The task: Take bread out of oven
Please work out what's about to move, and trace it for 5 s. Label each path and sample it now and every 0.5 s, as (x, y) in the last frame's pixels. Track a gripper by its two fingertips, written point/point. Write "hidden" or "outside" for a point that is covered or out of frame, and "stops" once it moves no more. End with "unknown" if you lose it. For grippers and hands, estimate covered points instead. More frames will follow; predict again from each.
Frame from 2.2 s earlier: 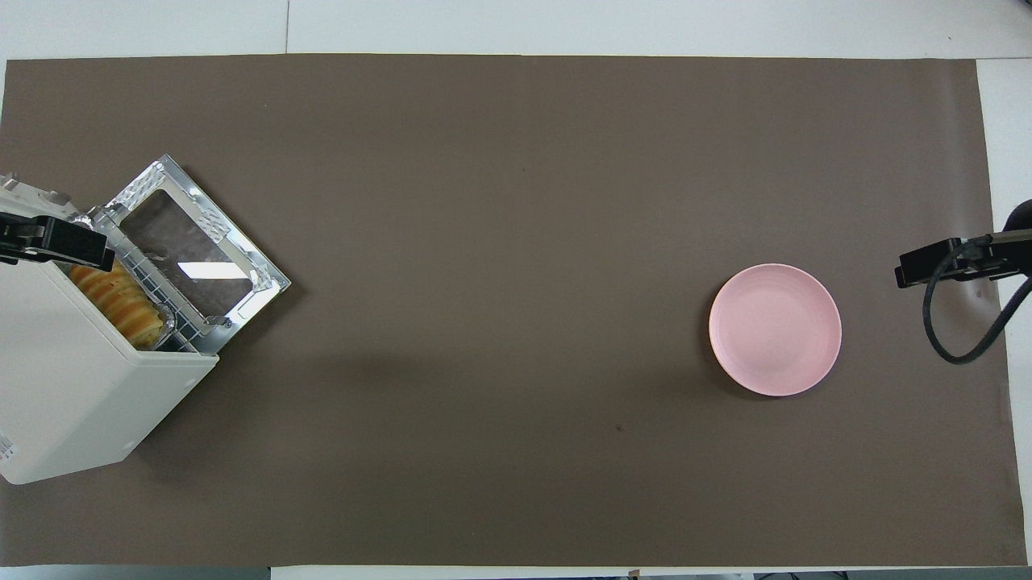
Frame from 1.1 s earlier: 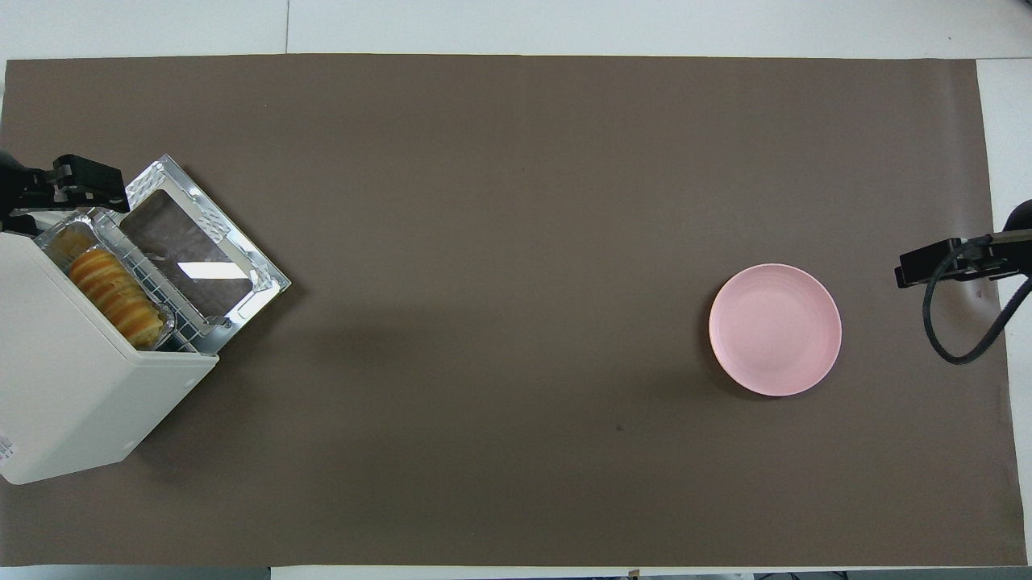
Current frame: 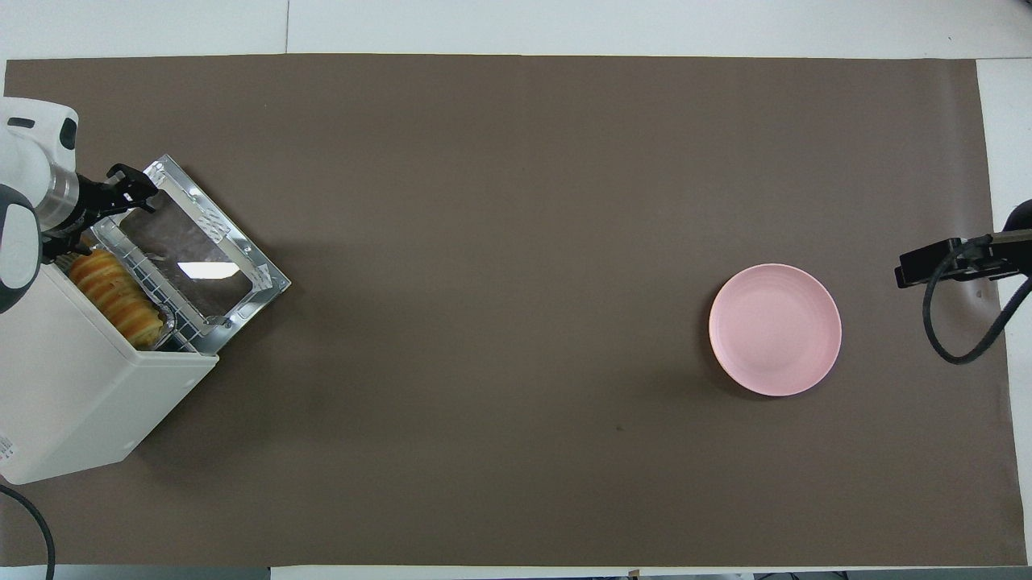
aluminium foil tray: (105, 285) (105, 285) (105, 285) (109, 284) (124, 278) (266, 266) (455, 254) (505, 270) (511, 282) stops
golden ridged bread roll: (116, 298) (116, 298) (116, 298) (121, 296) (135, 286) hidden hidden (513, 275) (519, 287) stops
robot's left gripper: (146, 206)/(87, 246) (160, 217)/(102, 255) (178, 235)/(120, 271) (182, 252)/(140, 278) (177, 254)/(176, 255) (337, 207)/(336, 207) (491, 263)/(490, 263) (545, 277)/(544, 277) (561, 269)/(517, 272) (360, 146)/(293, 178) (123, 208)/(40, 234)

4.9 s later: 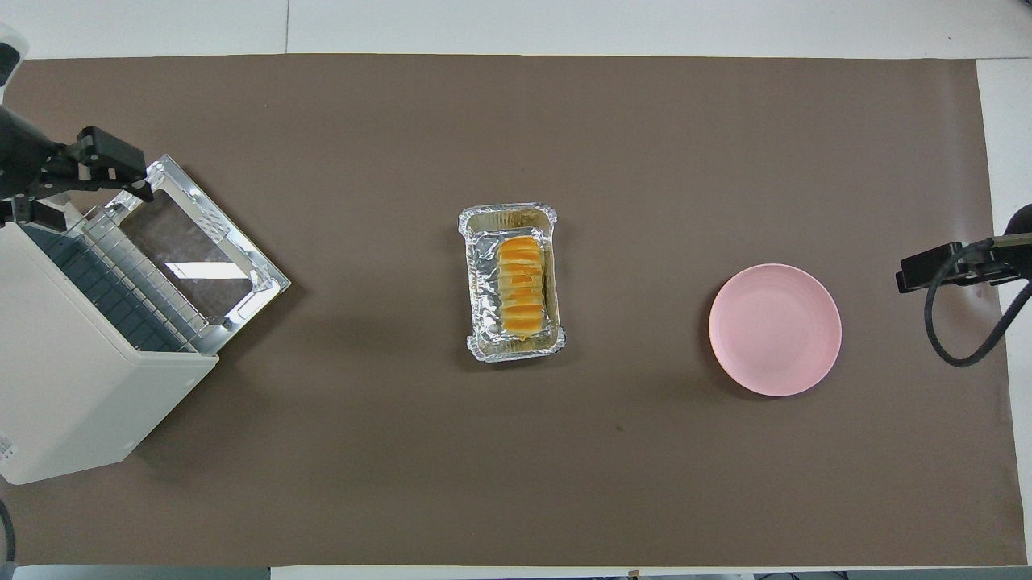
aluminium foil tray: (511, 282) (511, 282) (511, 282) (511, 282) (511, 282) (511, 282) (511, 282) (511, 282) (513, 280) (526, 255) (644, 204)
golden ridged bread roll: (519, 287) (519, 287) (519, 287) (519, 287) (519, 287) (519, 287) (519, 287) (524, 285) (522, 285) (540, 260) (652, 211)
robot's left gripper: (145, 186)/(65, 215) (45, 316)/outside (55, 328)/outside (69, 313)/outside (100, 323)/(15, 326) stops
robot's right gripper: (990, 274)/(905, 282) (962, 273)/(876, 281) (851, 269)/(768, 272) (743, 244)/(673, 242) (641, 251)/(580, 246) (596, 261)/(538, 251) (584, 265)/(528, 260) (571, 265)/(542, 264) (553, 263)/(552, 263) (569, 239)/(568, 239) (685, 184)/(684, 184)

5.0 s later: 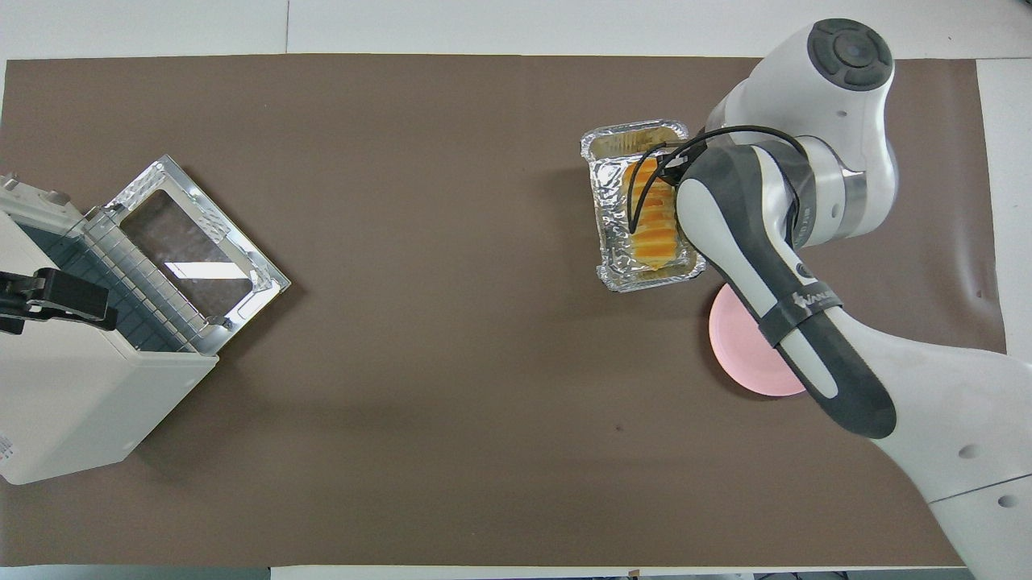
aluminium foil tray: (643, 205) (687, 196) (710, 186) (717, 185) (728, 180) stops
golden ridged bread roll: (651, 211) (694, 202) (713, 193) (720, 191) (731, 187) (737, 185) (737, 185) (737, 185) (737, 185) (737, 186) (744, 192)
robot's right gripper: (683, 184)/(682, 184) (724, 176)/(723, 177) (740, 165)/(739, 165) (747, 164)/(746, 165) (760, 158)/(760, 158) (773, 153)/(757, 157) (794, 150)/(739, 164) (750, 167)/(696, 182) (752, 170)/(698, 184) (742, 173)/(707, 182) (738, 183)/(733, 184)

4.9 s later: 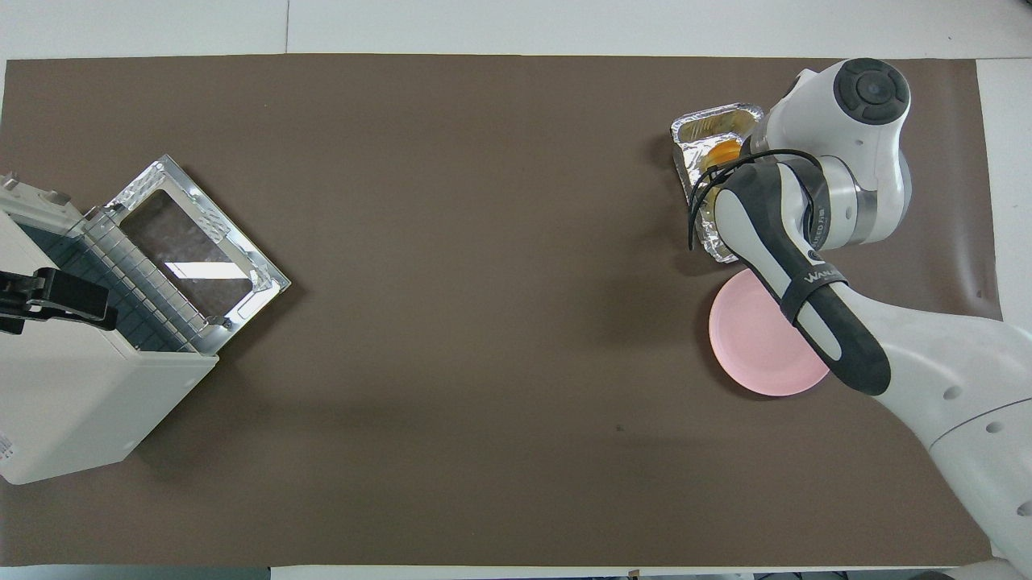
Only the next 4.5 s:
golden ridged bread roll: (737, 188) (762, 203) (801, 269) (791, 316) (762, 322) (752, 322) stops
robot's right gripper: (737, 178)/(728, 181) (760, 190)/(756, 191) (809, 256)/(804, 257) (798, 315)/(793, 316) (765, 312)/(760, 313) (759, 310)/(745, 313) (793, 305)/(738, 318) (875, 266)/(807, 282) (993, 268)/(910, 283) (993, 267)/(909, 282)

